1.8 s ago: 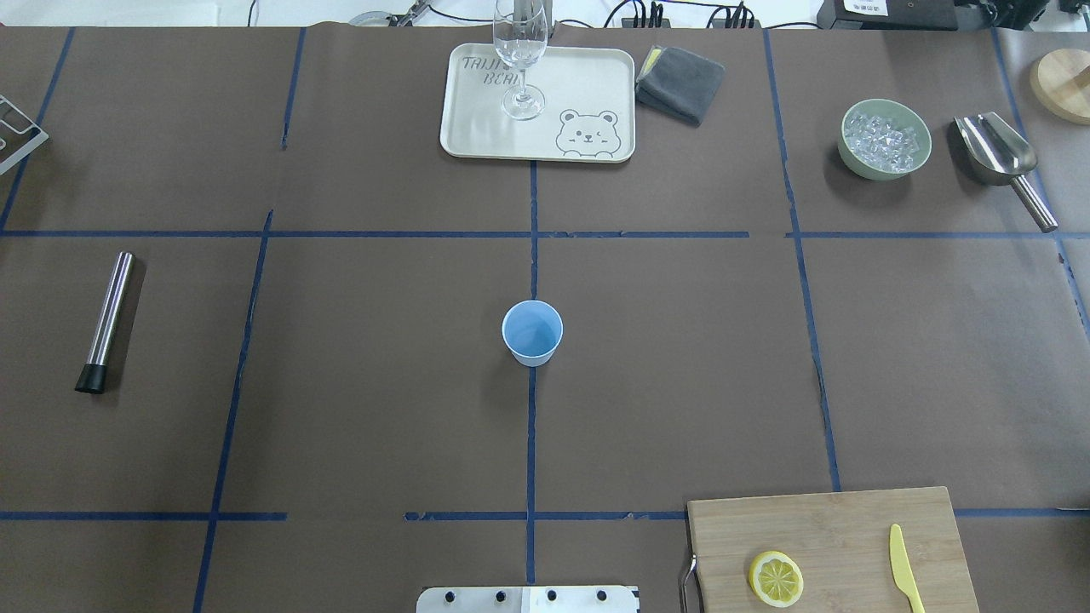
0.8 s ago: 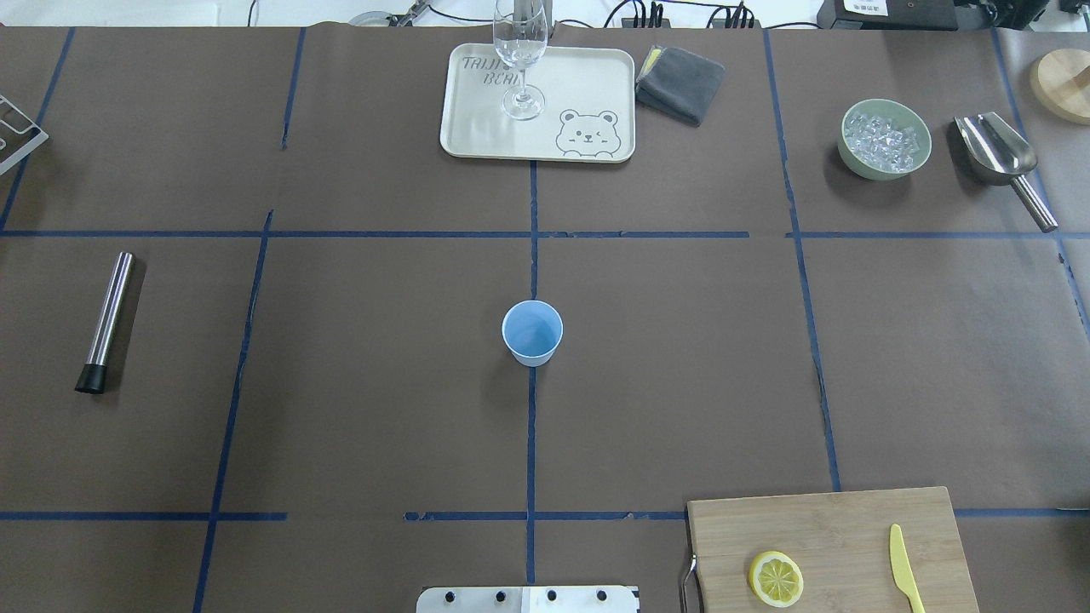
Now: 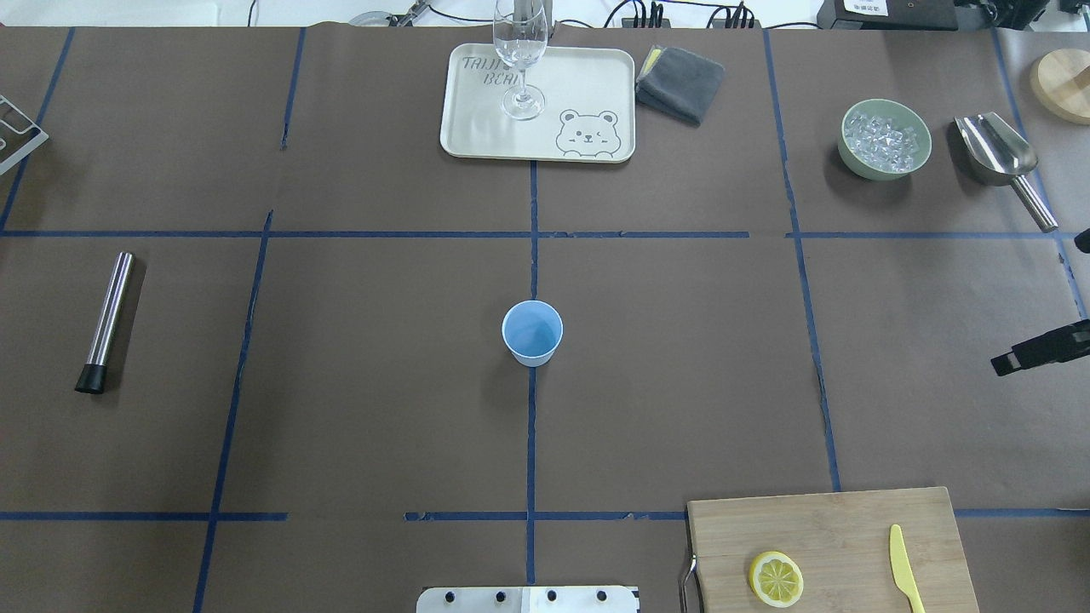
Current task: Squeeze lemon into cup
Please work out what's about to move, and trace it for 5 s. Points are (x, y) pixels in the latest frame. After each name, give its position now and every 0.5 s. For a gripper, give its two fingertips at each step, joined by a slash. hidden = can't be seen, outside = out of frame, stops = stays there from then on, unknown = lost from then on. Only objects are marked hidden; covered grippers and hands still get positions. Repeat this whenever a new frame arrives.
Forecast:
robot's right gripper: (994, 370)/(1042, 358) (856, 446)/(913, 438) (792, 526)/(855, 522) (772, 582)/(842, 578) (753, 592)/(825, 589) (742, 592)/(813, 589) (743, 591)/(814, 588) (744, 588)/(810, 585) (745, 582)/(809, 580) (744, 577)/(807, 576) (747, 575)/(795, 574)

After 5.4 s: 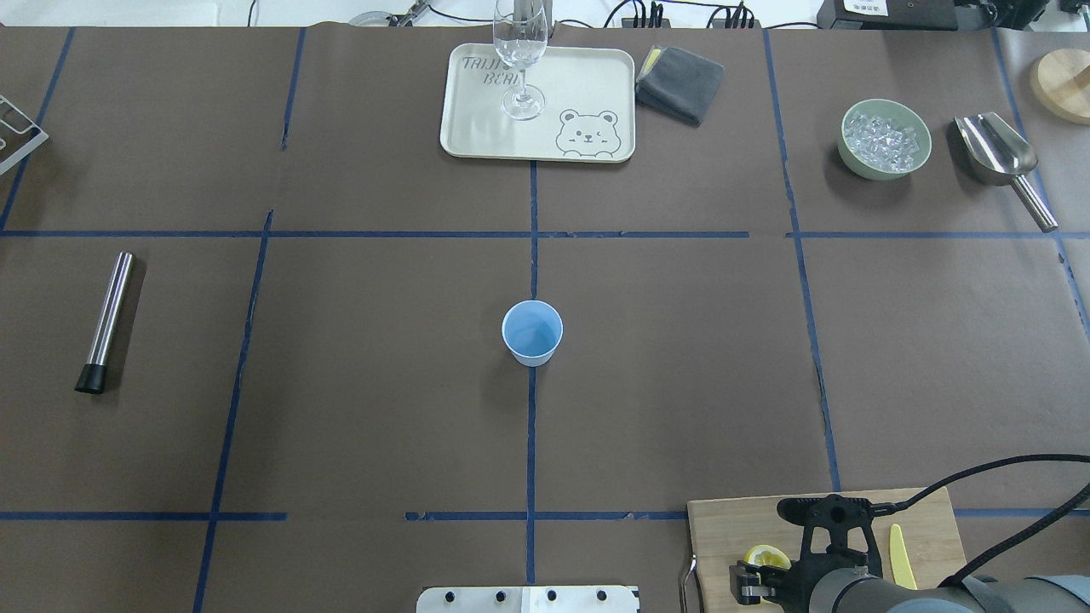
lemon slice: (768, 570) (768, 560) (768, 556) (769, 547) (765, 535) (729, 499) (663, 428) (605, 370) (558, 335) (541, 328) (539, 327)
robot's right gripper: (744, 569)/(790, 569) (748, 558)/(790, 558) (752, 555)/(789, 556) (753, 553)/(794, 554) (747, 534)/(787, 537) (709, 496)/(749, 501) (650, 417)/(688, 427) (588, 355)/(626, 369) (543, 325)/(581, 339) (523, 317)/(561, 331) (517, 315)/(556, 330)

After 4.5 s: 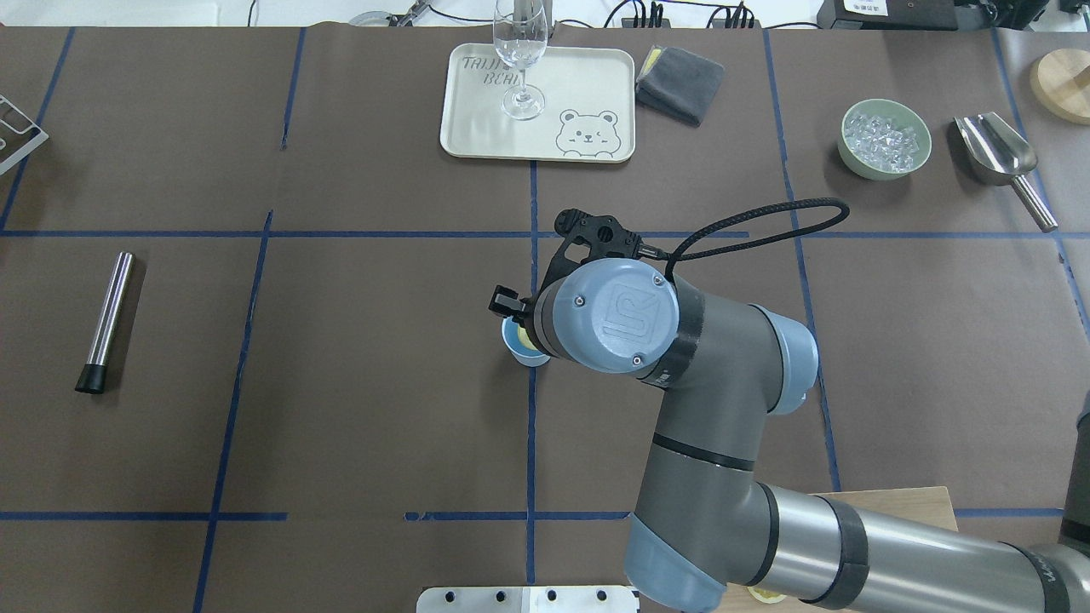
robot's left gripper: outside outside outside outside outside (2, 269)/(57, 279) (54, 276)/(109, 282) (66, 277)/(118, 281) (81, 283)/(126, 287) (101, 288)/(139, 292) (118, 293)/(138, 295)
robot's right gripper: (522, 317)/(560, 331) (518, 315)/(557, 330) (516, 315)/(561, 331) (514, 314)/(571, 335) (598, 316)/(667, 334) (718, 317)/(788, 322) (793, 318)/(861, 316) (819, 322)/(886, 319) stops

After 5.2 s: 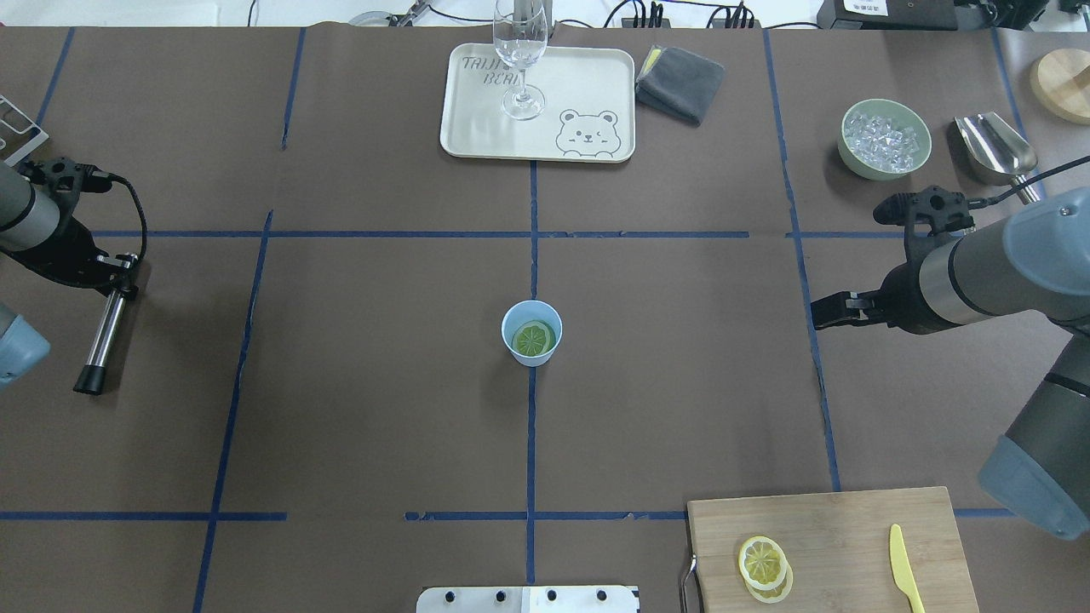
steel muddler with black tip: (107, 325) (140, 300) (279, 269) (430, 238) (524, 206) (529, 235) (531, 260) (535, 282) (542, 289) (552, 284) (561, 280)
robot's left gripper: (120, 294)/(138, 295) (151, 267)/(169, 269) (281, 225)/(299, 232) (454, 201)/(471, 214) (533, 163)/(553, 176) (525, 208)/(546, 218) (526, 228)/(547, 237) (531, 257)/(551, 267) (532, 269)/(552, 278) (533, 272)/(552, 282) (545, 261)/(565, 272)
robot's right gripper: (818, 323)/(885, 320) (811, 323)/(878, 321) (817, 317)/(884, 316) (840, 302)/(907, 303) (869, 287)/(937, 292) stops

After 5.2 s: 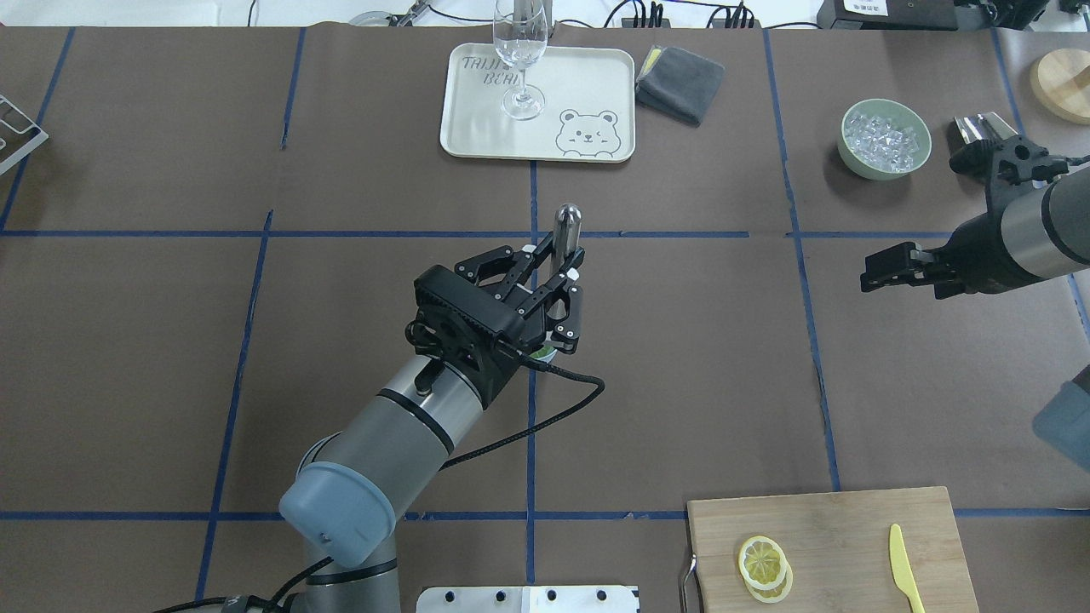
steel muddler with black tip: (565, 278) (517, 209) (462, 147) (333, 178) (209, 244) (155, 298) (118, 311) (98, 308) stops
robot's left gripper: (559, 239)/(581, 252) (543, 177)/(567, 190) (460, 120)/(480, 133) (346, 141)/(364, 153) (216, 207)/(235, 215) (160, 273)/(179, 276) (124, 285)/(145, 287) (103, 274)/(123, 277) stops
robot's right gripper: (865, 285)/(933, 292) (872, 286)/(940, 293) (871, 292)/(939, 299) (871, 295)/(939, 302) (872, 296)/(940, 303) (876, 298)/(943, 305) stops

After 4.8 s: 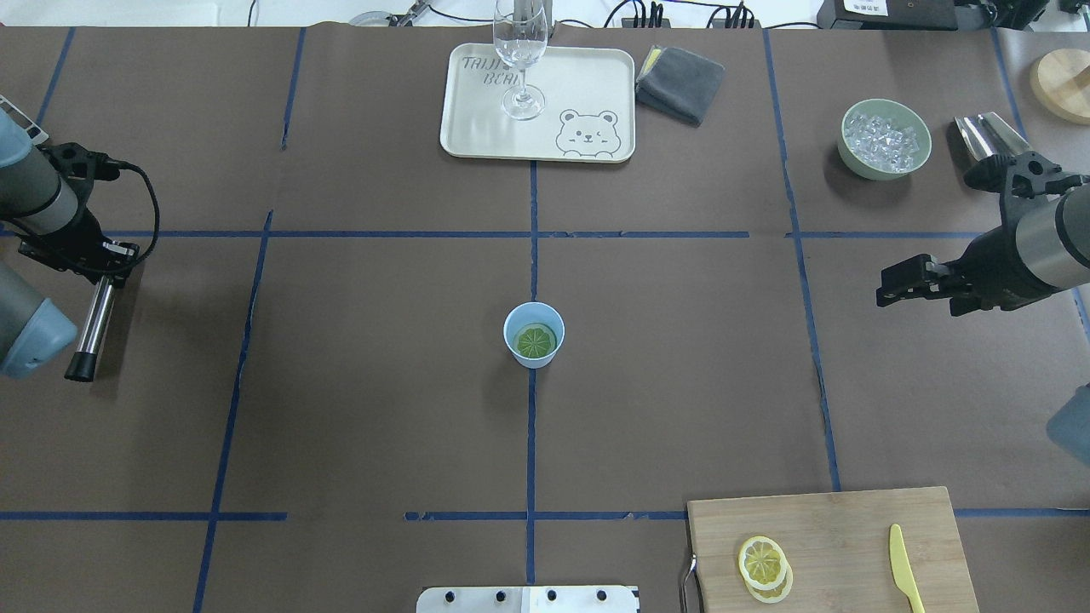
robot's left gripper: (105, 282)/(125, 284) (101, 283)/(123, 286) (83, 275)/(138, 282) (19, 216)/(84, 226) outside outside outside stops
robot's right gripper: (880, 300)/(949, 309) (880, 300)/(949, 309) (884, 297)/(952, 305) (951, 271)/(1018, 279) (1080, 252)/outside outside outside outside outside outside outside

